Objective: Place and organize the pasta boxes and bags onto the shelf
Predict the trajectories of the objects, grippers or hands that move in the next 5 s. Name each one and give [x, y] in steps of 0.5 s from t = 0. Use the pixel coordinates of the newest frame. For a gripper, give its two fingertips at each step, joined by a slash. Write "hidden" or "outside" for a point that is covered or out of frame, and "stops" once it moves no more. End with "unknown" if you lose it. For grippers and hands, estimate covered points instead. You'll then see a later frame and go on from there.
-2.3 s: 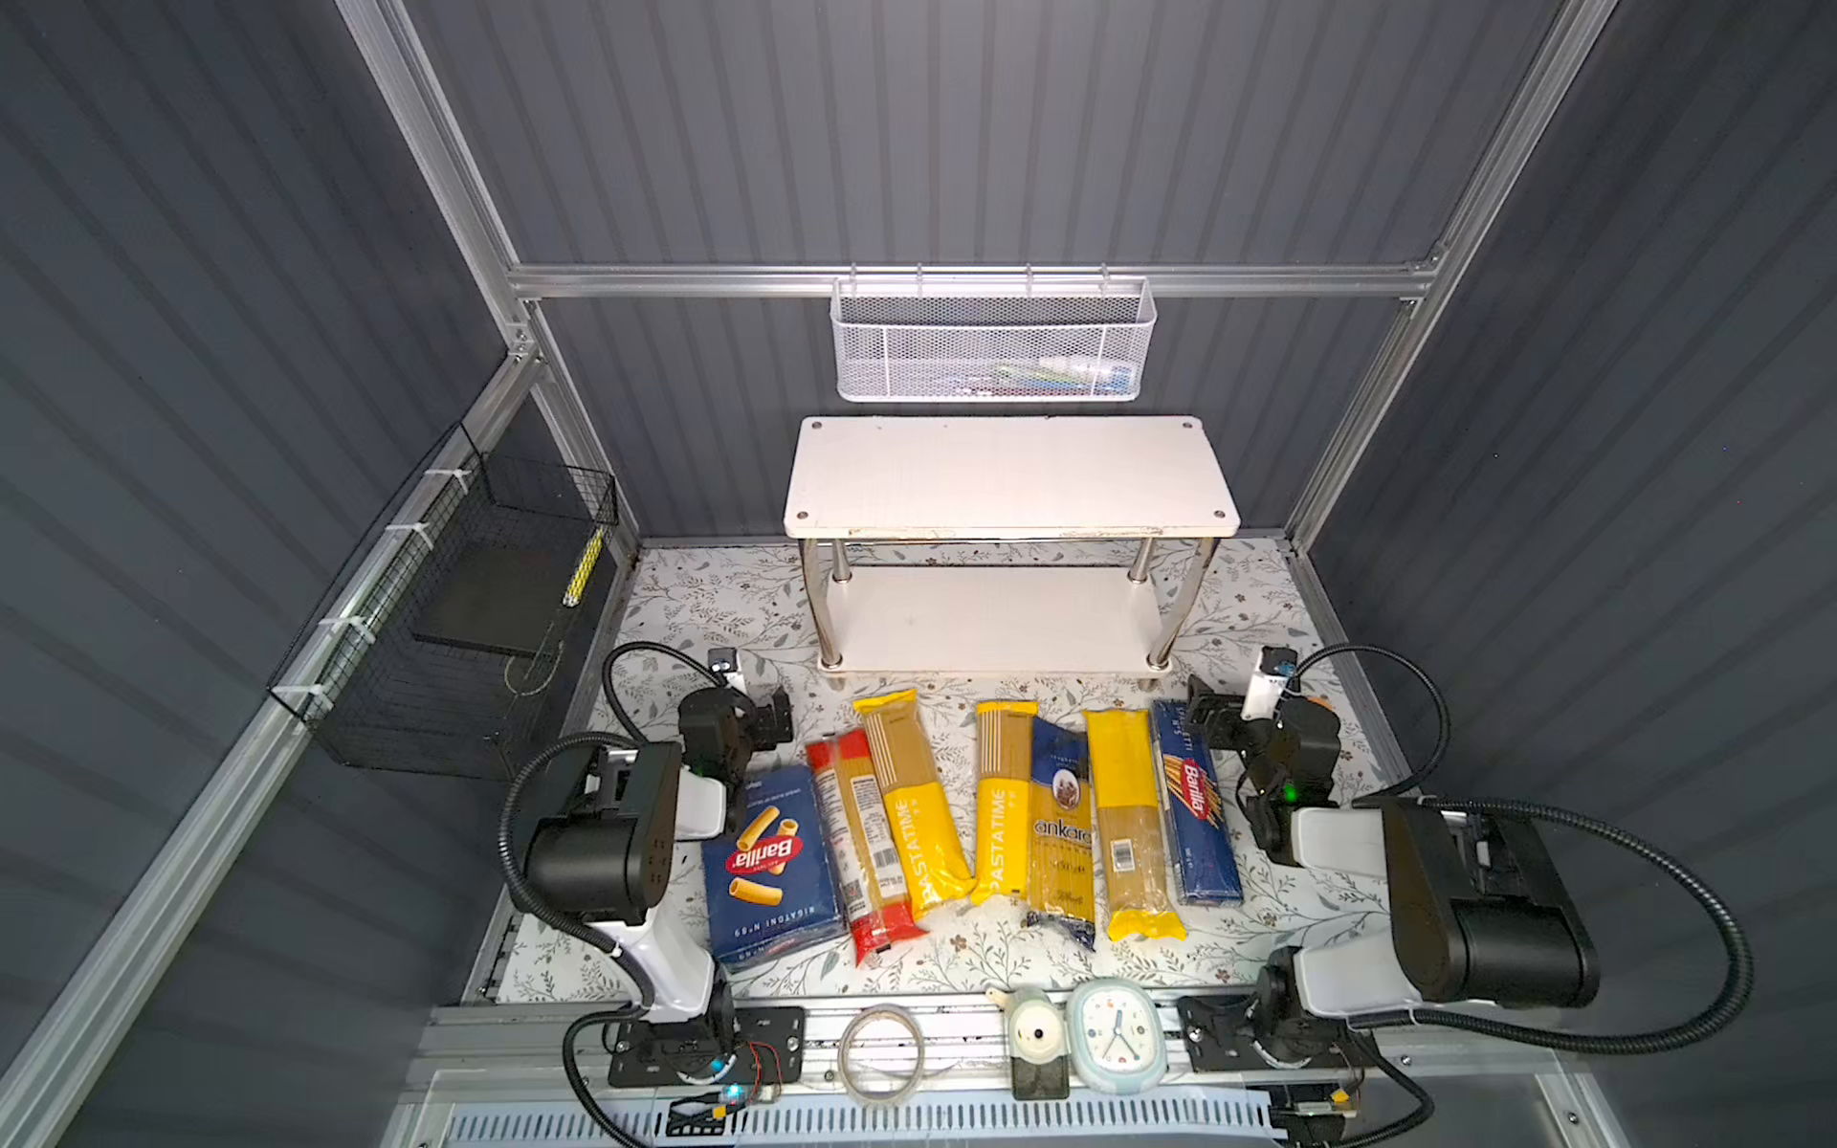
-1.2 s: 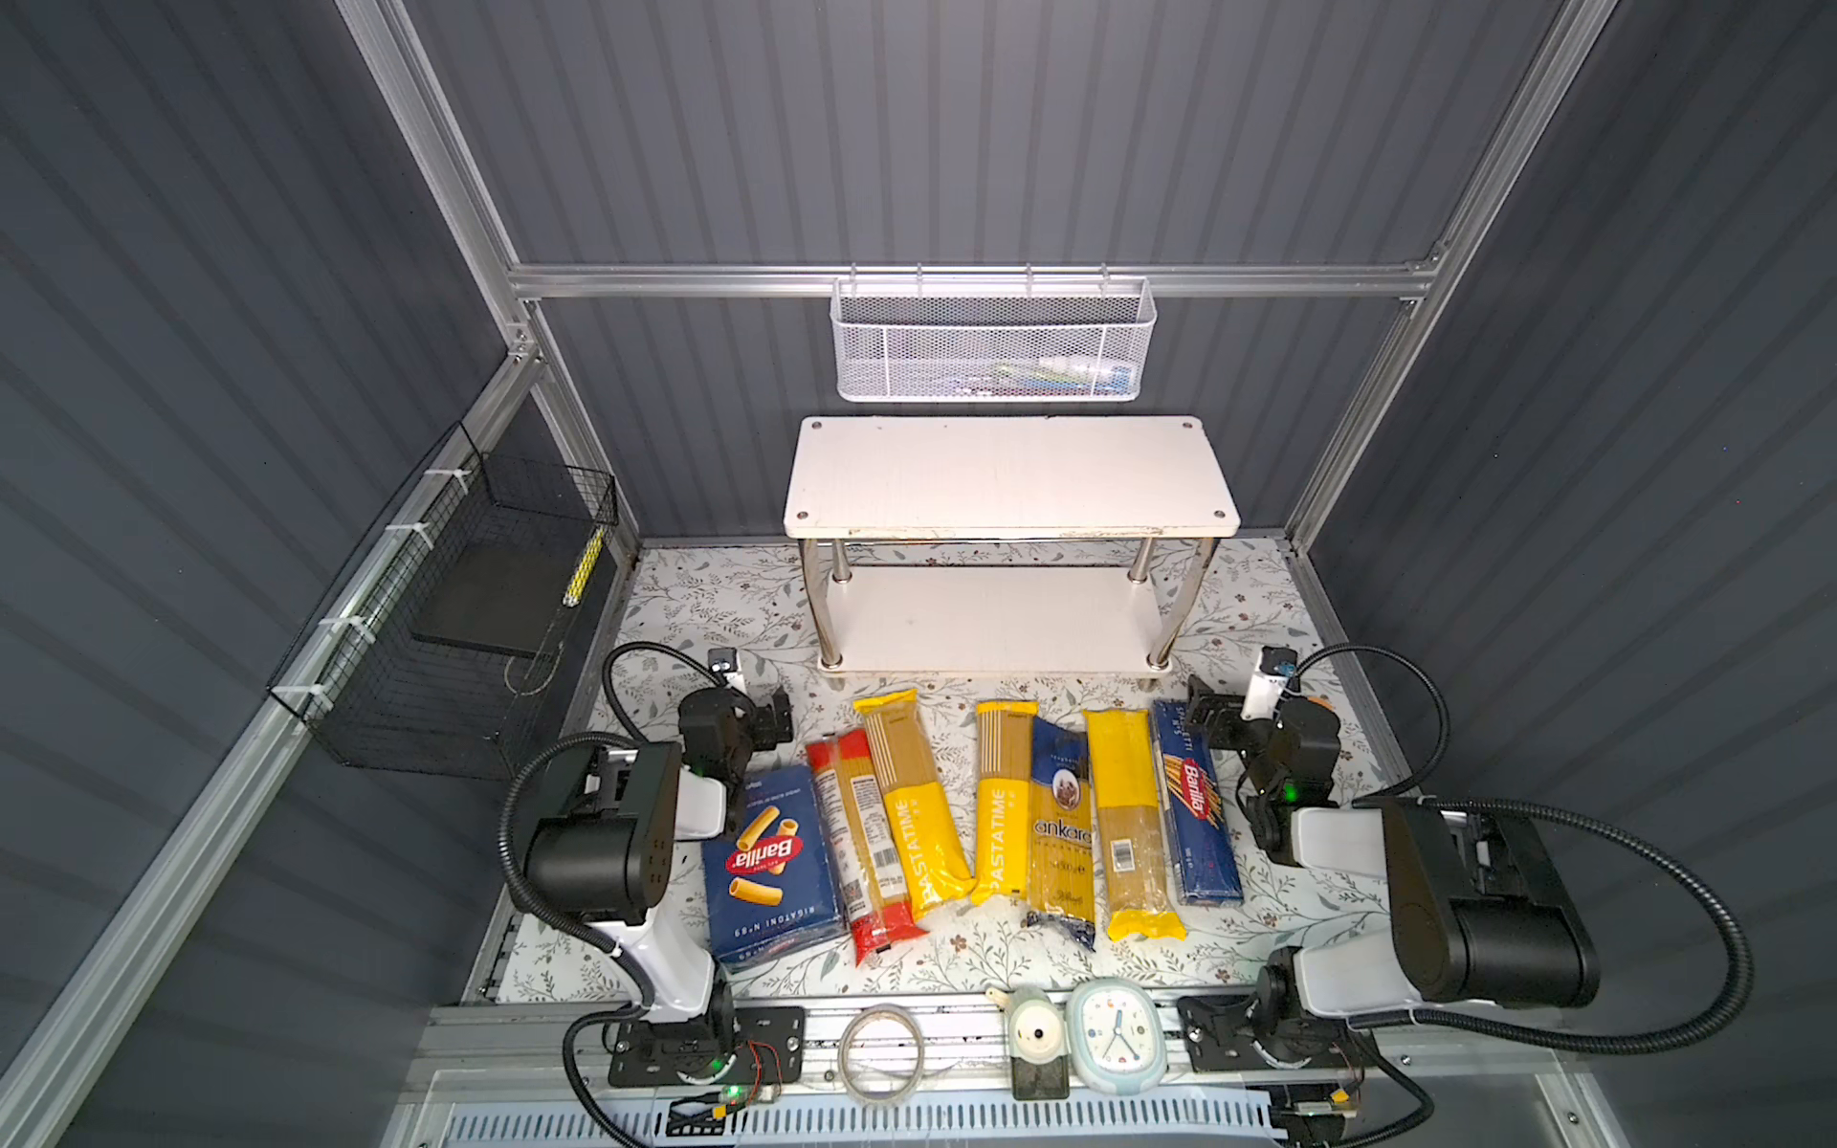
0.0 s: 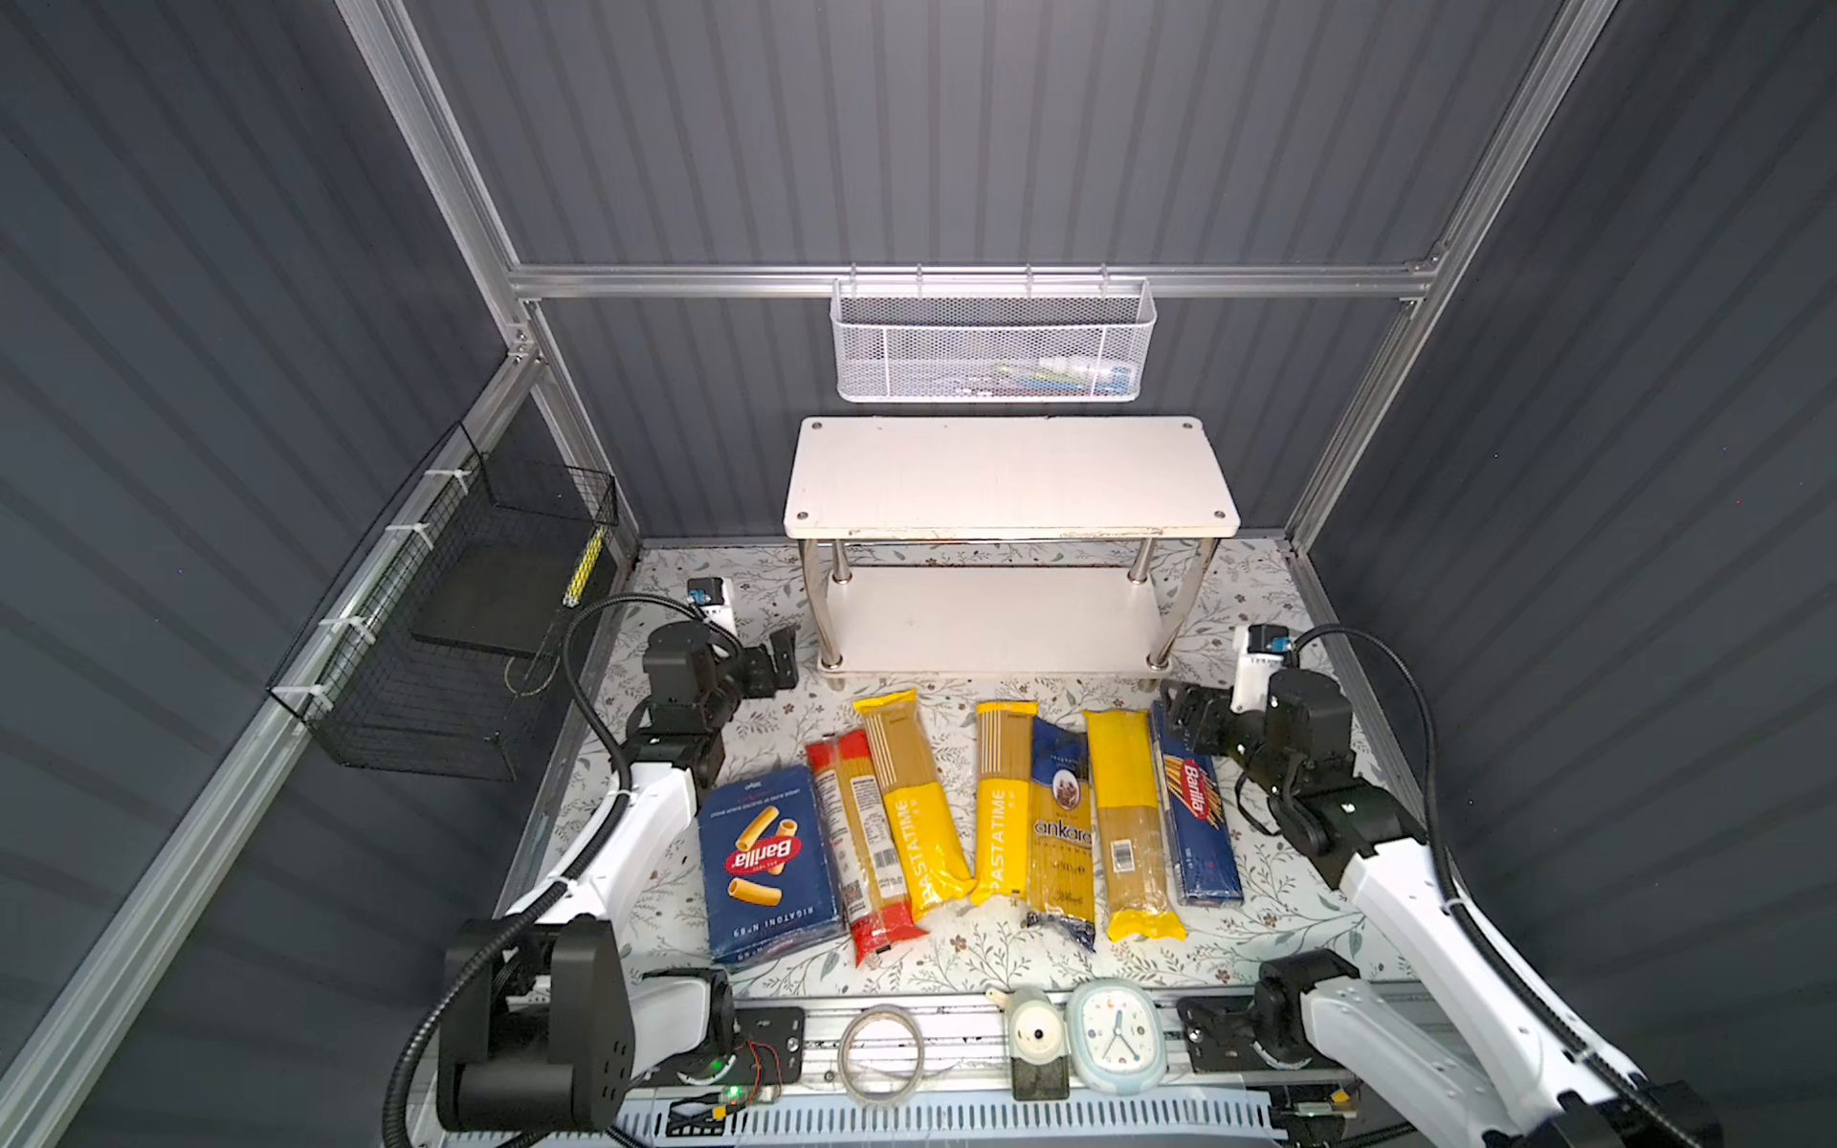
left gripper: [789, 629]/[792, 672] [809, 669]/[808, 715] [829, 710]/[824, 758] stops
right gripper: [1171, 723]/[1165, 686] [1146, 766]/[1143, 728] [1122, 809]/[1121, 770] [1110, 831]/[1110, 791] [1103, 839]/[1113, 805] [1096, 841]/[1127, 821] [1094, 841]/[1141, 830] [1097, 841]/[1145, 832] [1101, 841]/[1145, 832] [1107, 843]/[1148, 835] [1117, 847]/[1154, 838]

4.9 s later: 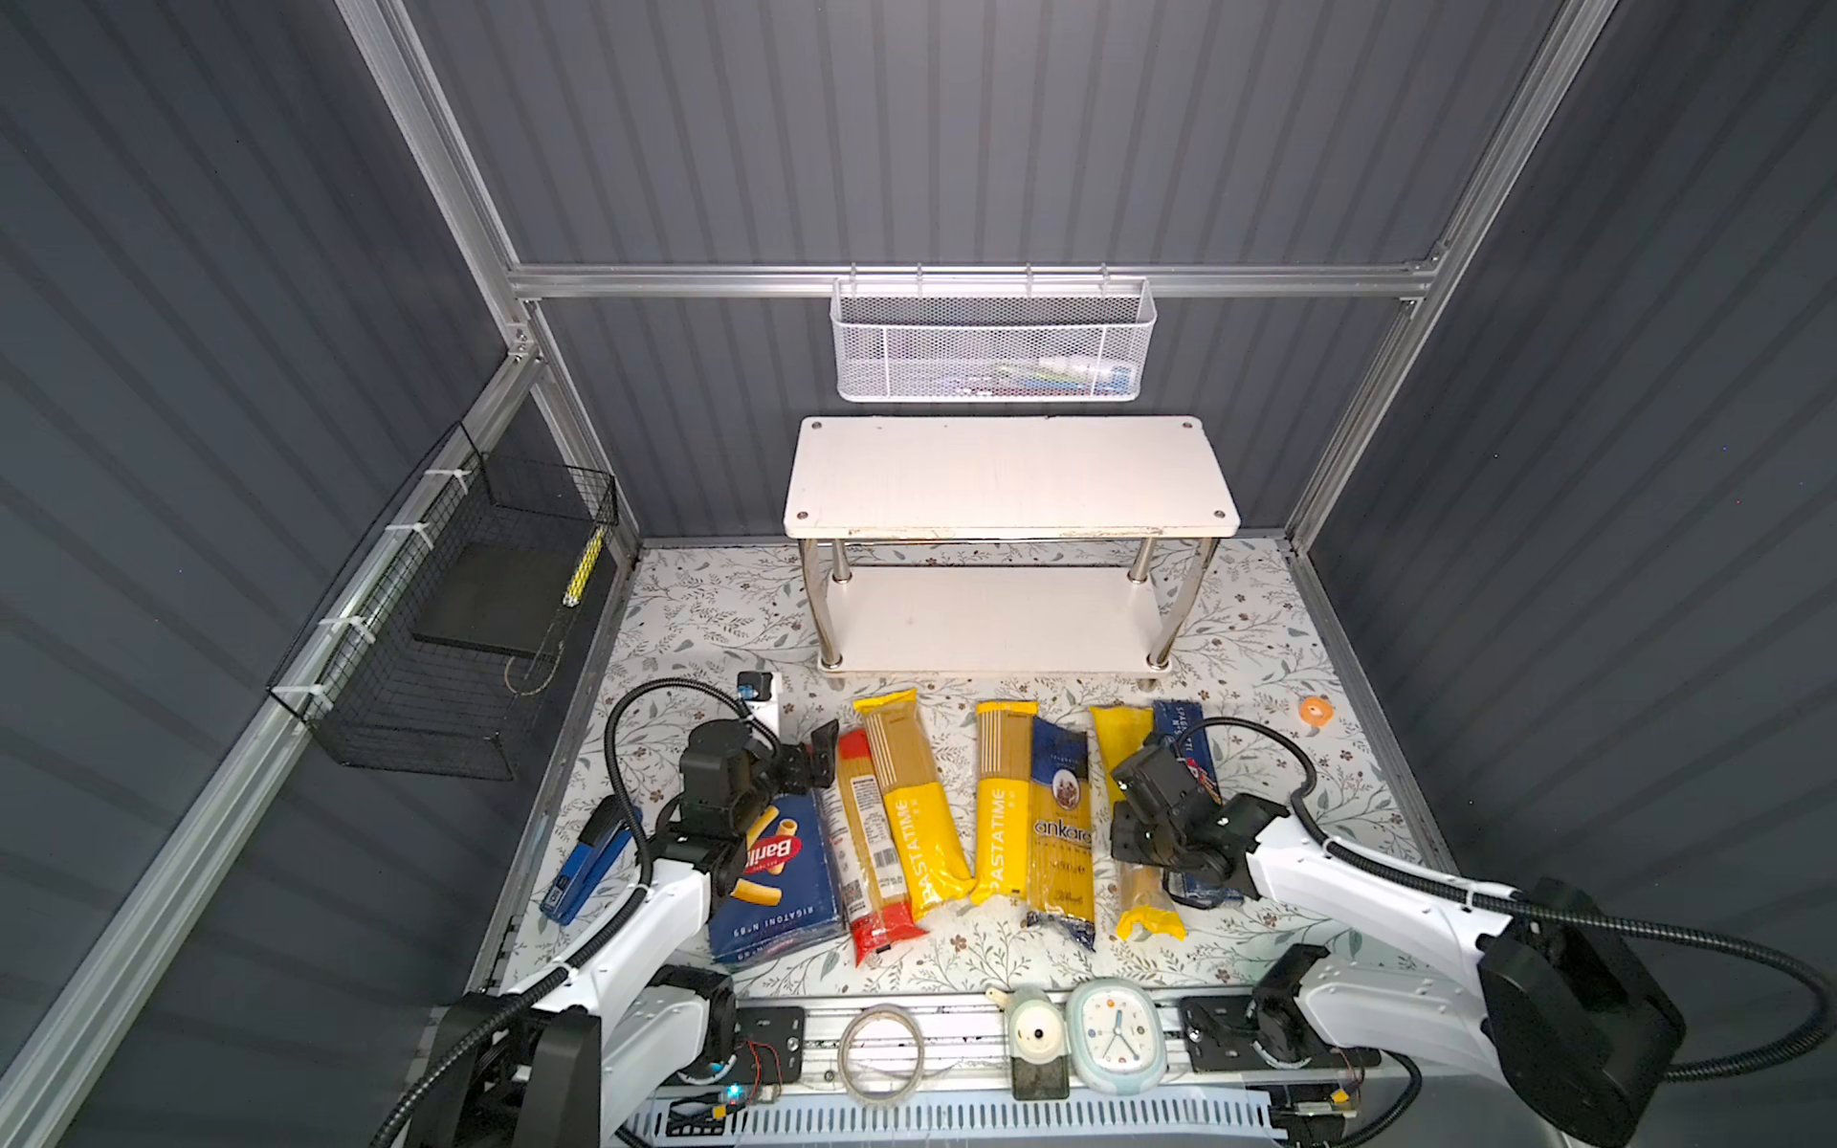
yellow spaghetti bag with barcode: [1137, 821] [1151, 815] [1156, 812] [1178, 800] [1201, 773] [1203, 732] [1204, 672] [1210, 600] [1216, 532] [1215, 476] [1211, 445]
right gripper: [1114, 847]/[1151, 838] [1131, 847]/[1168, 838] [1139, 840]/[1178, 828] [1160, 822]/[1202, 812] [1181, 796]/[1227, 788] [1183, 759]/[1230, 750] [1184, 702]/[1233, 693] [1188, 630]/[1238, 622] [1190, 558]/[1242, 552] [1189, 502]/[1241, 497] [1187, 468]/[1237, 462]

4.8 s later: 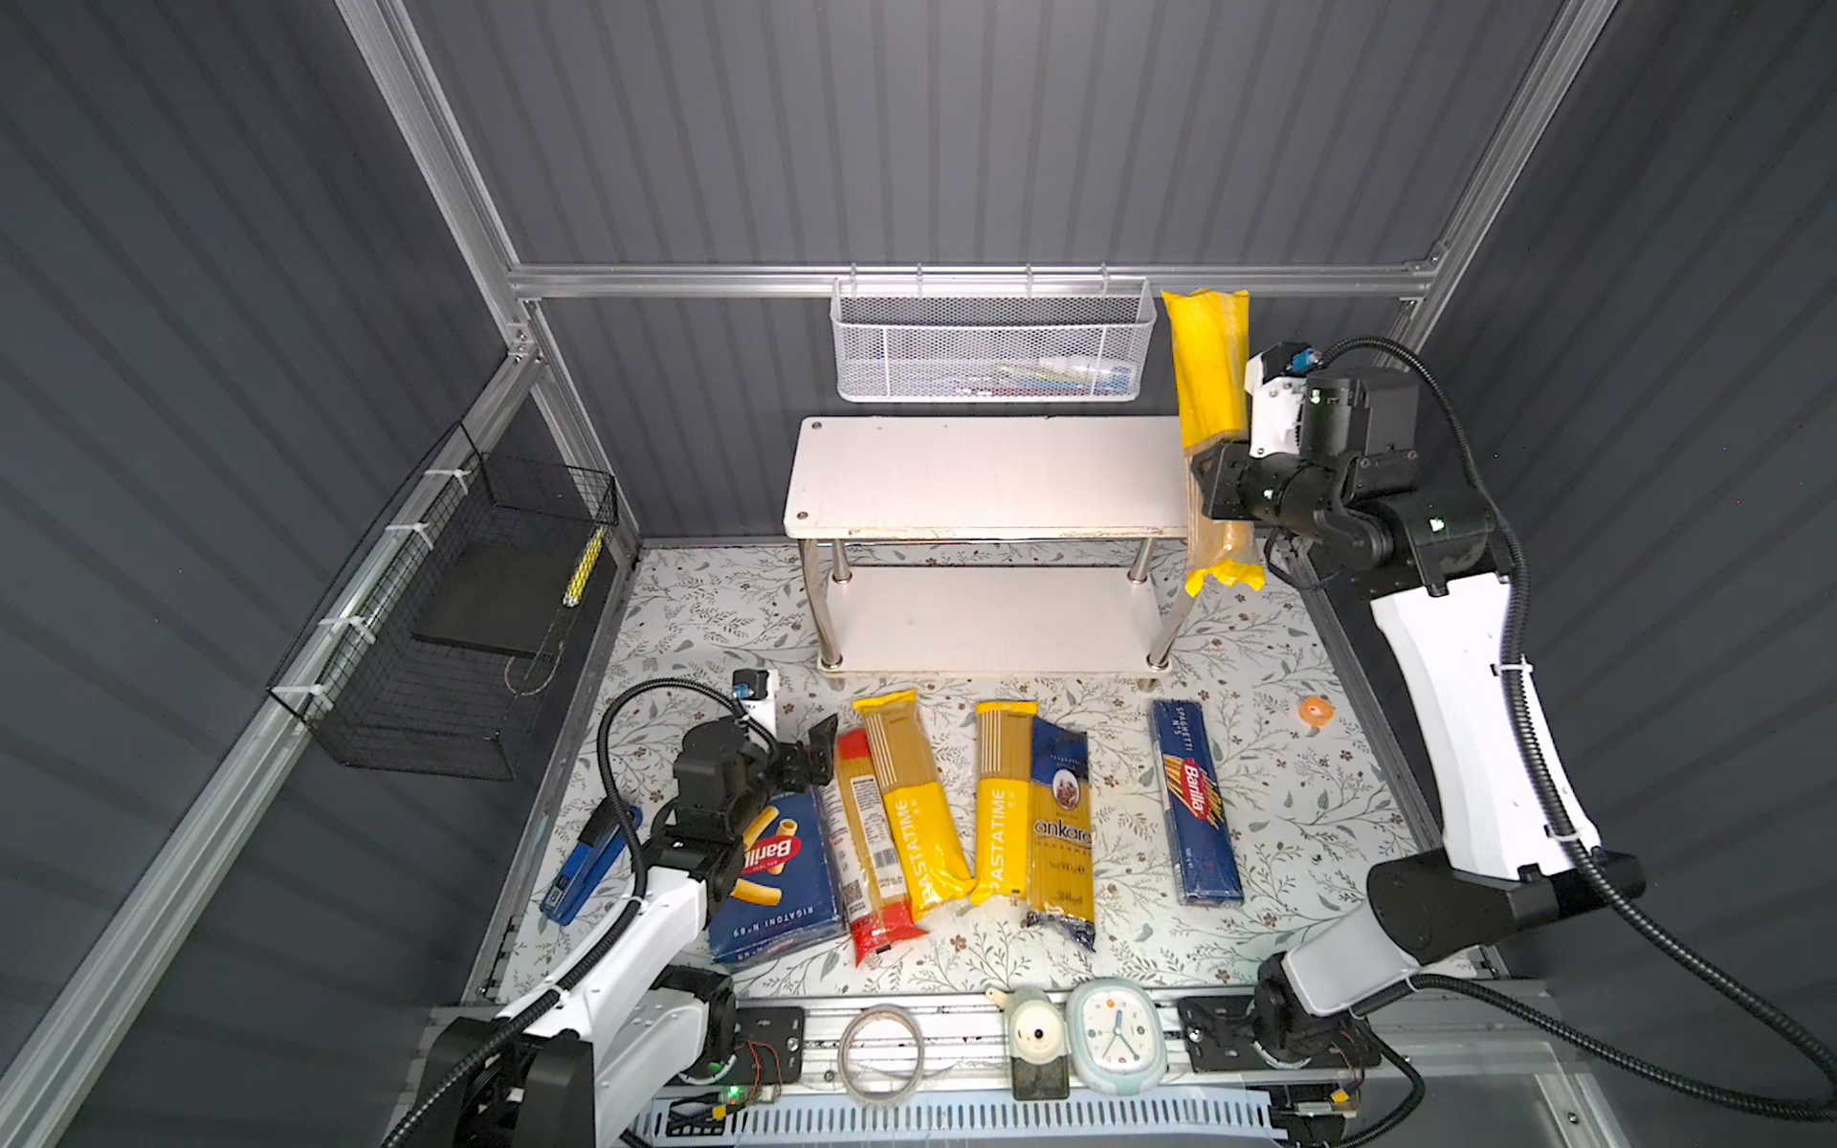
yellow spaghetti bag with barcode: [1217, 442] [1203, 451] [1208, 439] [1202, 451] [1185, 482] stops
right gripper: [1191, 468]/[1243, 462] [1180, 468]/[1228, 462] [1185, 456]/[1234, 451] [1181, 456]/[1230, 446] [1183, 453]/[1211, 416] [1217, 494]/[1237, 439] [1254, 617]/[1231, 565] [1215, 608]/[1191, 561] [1194, 596]/[1171, 552] [1180, 585]/[1157, 548] [1181, 588]/[1157, 546]

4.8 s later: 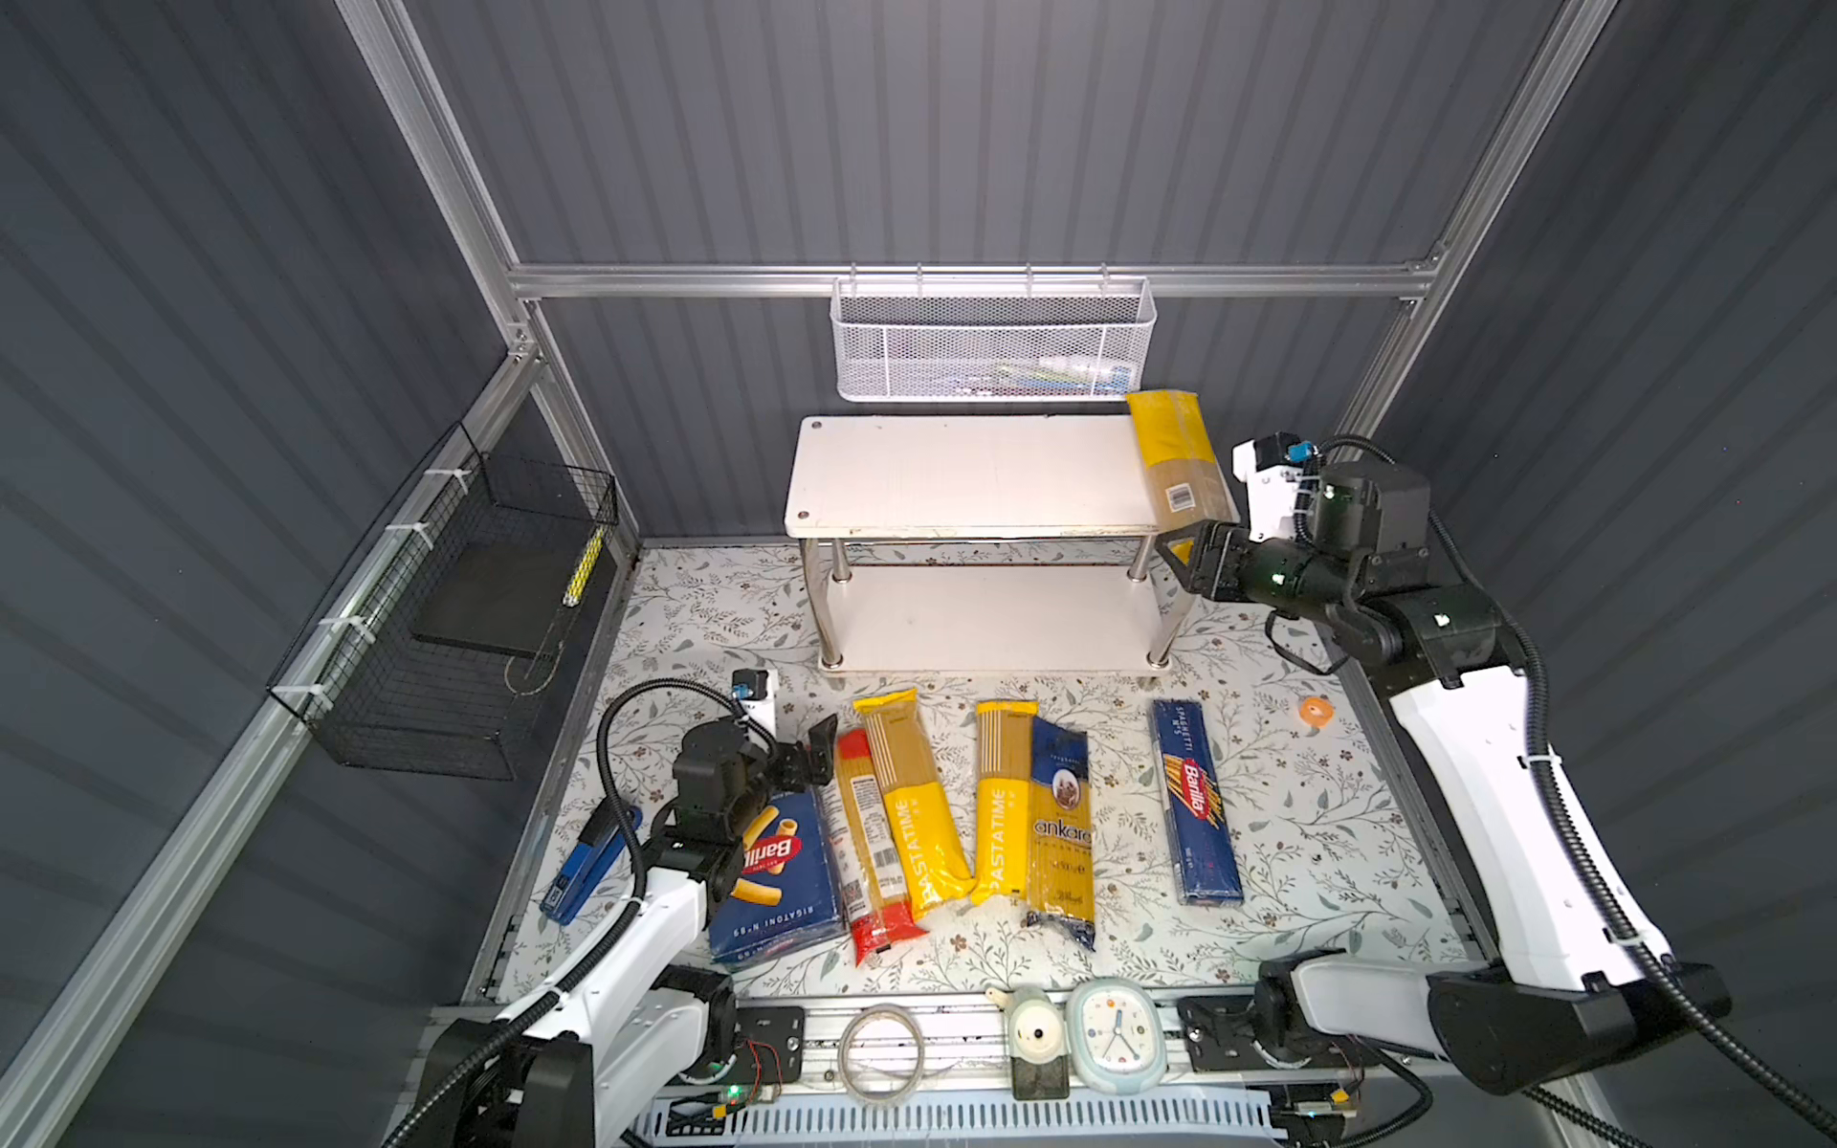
right gripper: [1180, 580]/[1157, 540] [1181, 609]/[1155, 563] [1162, 706]/[1133, 657] [1142, 788]/[1114, 737] [1117, 821]/[1100, 772] [1083, 843]/[1070, 796] [1054, 859]/[1044, 813] [1053, 864]/[1047, 818] [1063, 857]/[1059, 811] stops

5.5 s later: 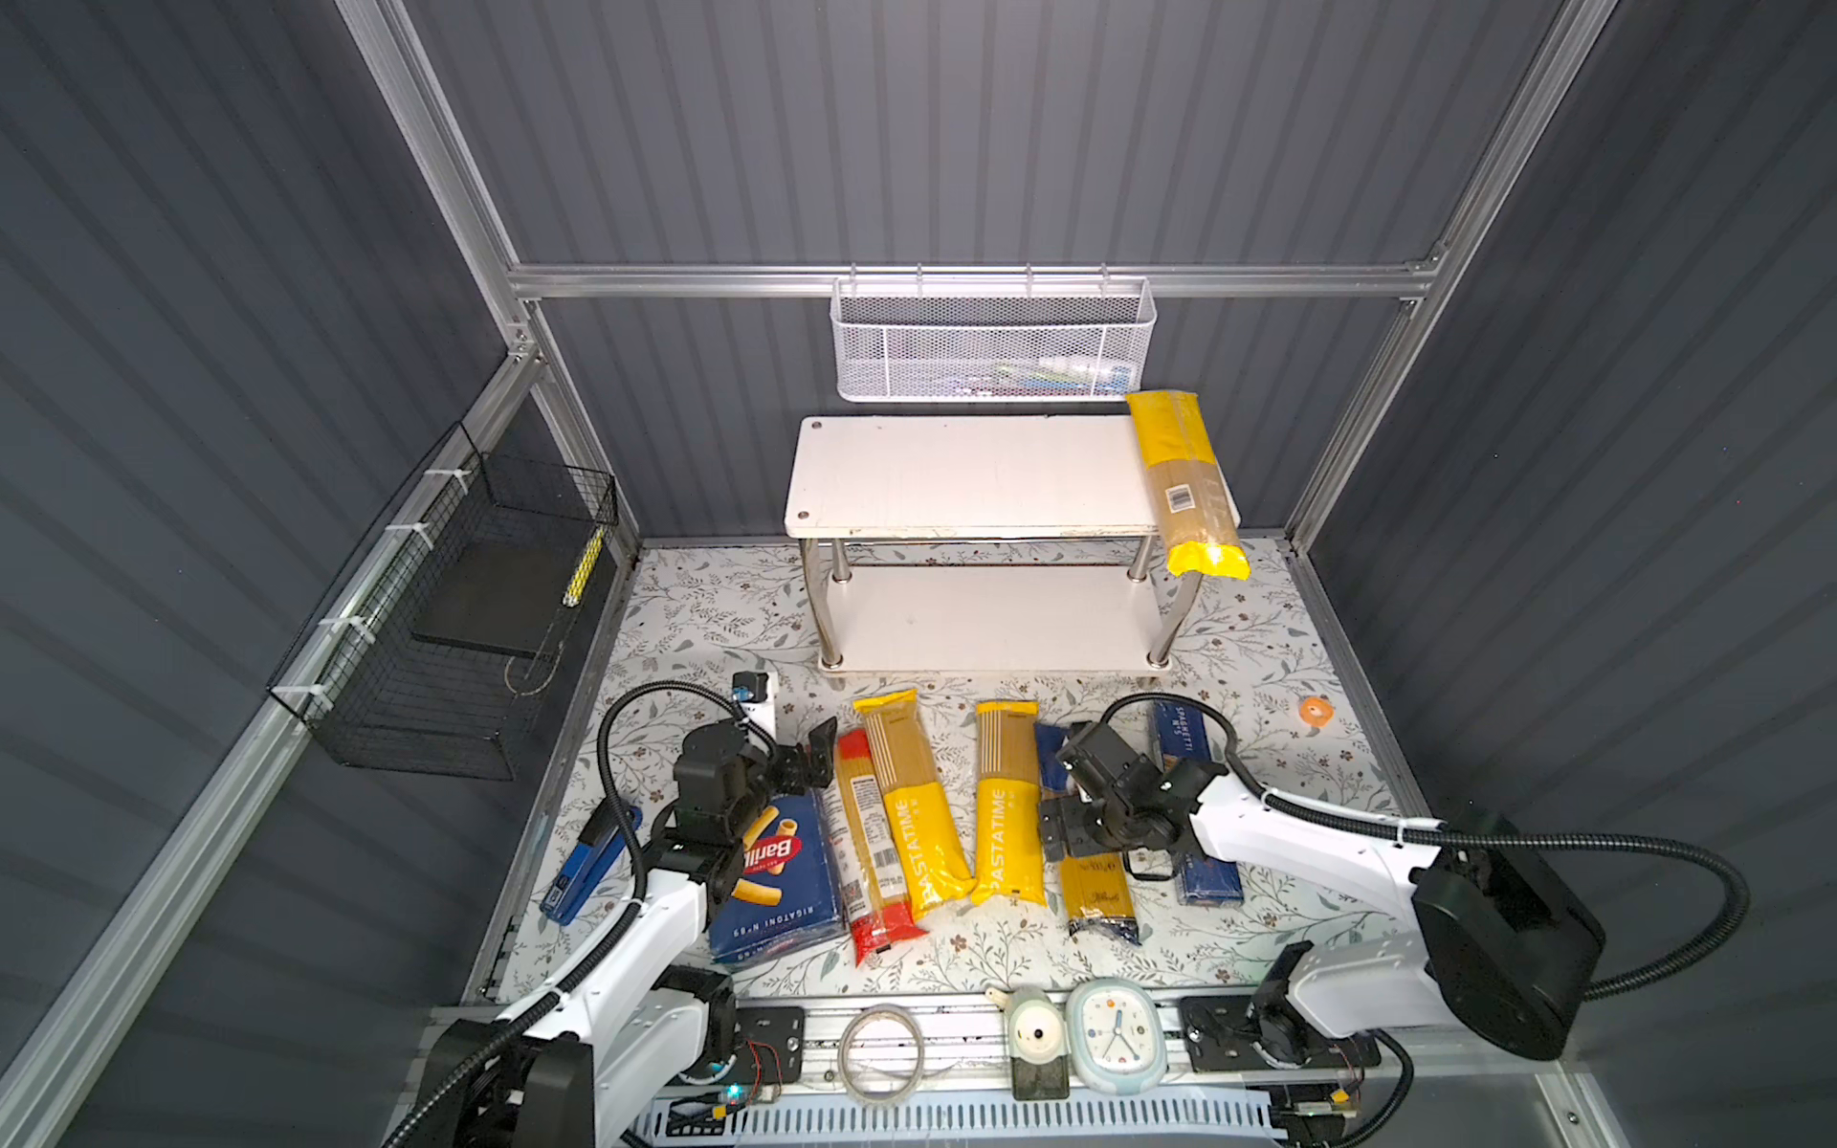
blue and yellow spaghetti bag: [1085, 829] [1085, 829] [1085, 829] [1085, 829] [1085, 829] [1087, 828] [1088, 826] [1091, 824] [1099, 812] [1103, 758] [1106, 691]
right gripper: [1048, 852]/[1051, 804] [1045, 852]/[1053, 806] [1047, 857]/[1062, 813] [1050, 855]/[1074, 815] [1053, 852]/[1088, 818] [1063, 849]/[1097, 824] [1071, 847]/[1106, 829] [1074, 847]/[1108, 829] [1085, 829]/[1119, 815] [1087, 774]/[1125, 763] [1089, 706]/[1130, 697]

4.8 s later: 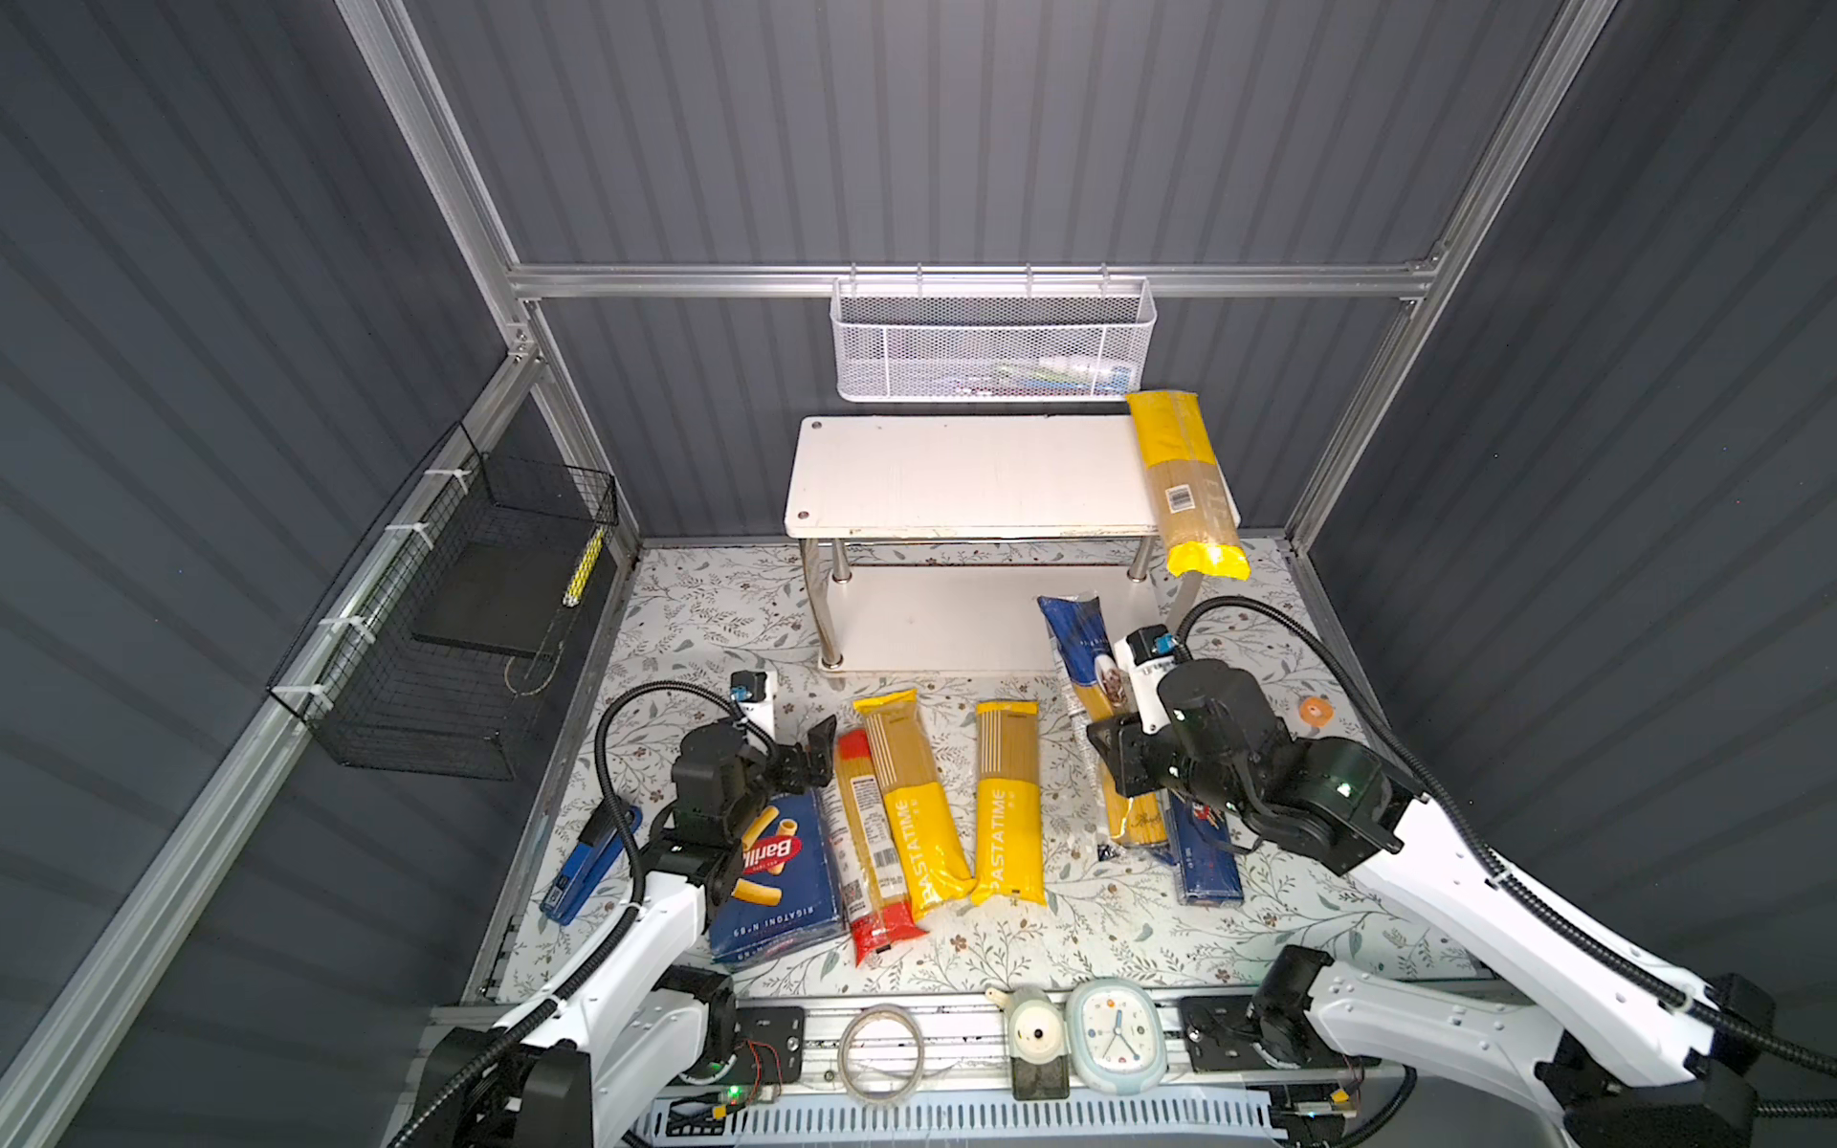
blue and yellow spaghetti bag: [1105, 726] [1108, 640] [1109, 573] [1117, 519] [1111, 487] [1111, 468] [1117, 459] [1114, 474] [1102, 488] stops
right gripper: [1088, 740]/[1128, 732] [1091, 654]/[1134, 646] [1092, 585]/[1134, 577] [1099, 528]/[1139, 519] [1094, 498]/[1134, 490] [1097, 479]/[1134, 471] [1099, 471]/[1137, 462] [1094, 479]/[1134, 465] [1134, 489]/[1122, 439] [1136, 548]/[1107, 496] [1128, 620]/[1091, 574]

